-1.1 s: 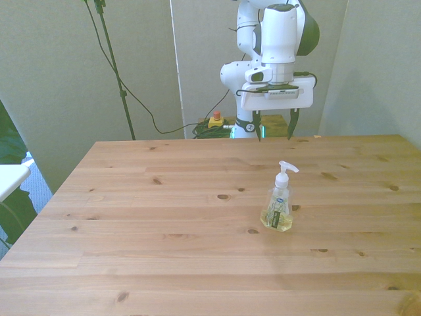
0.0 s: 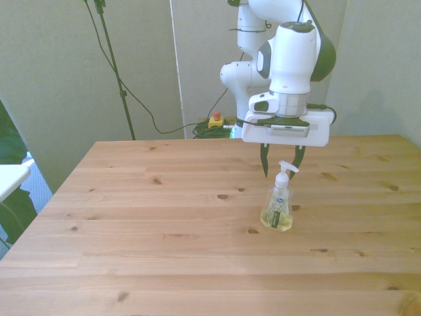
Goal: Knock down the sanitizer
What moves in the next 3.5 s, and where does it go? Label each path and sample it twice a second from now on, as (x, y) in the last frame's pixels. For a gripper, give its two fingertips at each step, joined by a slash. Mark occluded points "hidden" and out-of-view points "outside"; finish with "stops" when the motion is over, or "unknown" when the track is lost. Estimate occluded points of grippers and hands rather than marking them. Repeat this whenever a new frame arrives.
clear sanitizer pump bottle: (278, 203) (278, 204) (278, 205) (255, 255) stops
robot gripper: (266, 178)/(291, 179) (273, 190)/(286, 190) (282, 199)/(286, 201) (272, 225)/(274, 226) (265, 225)/(275, 227) (259, 225)/(275, 228) (257, 218)/(282, 222) (262, 200)/(297, 206)

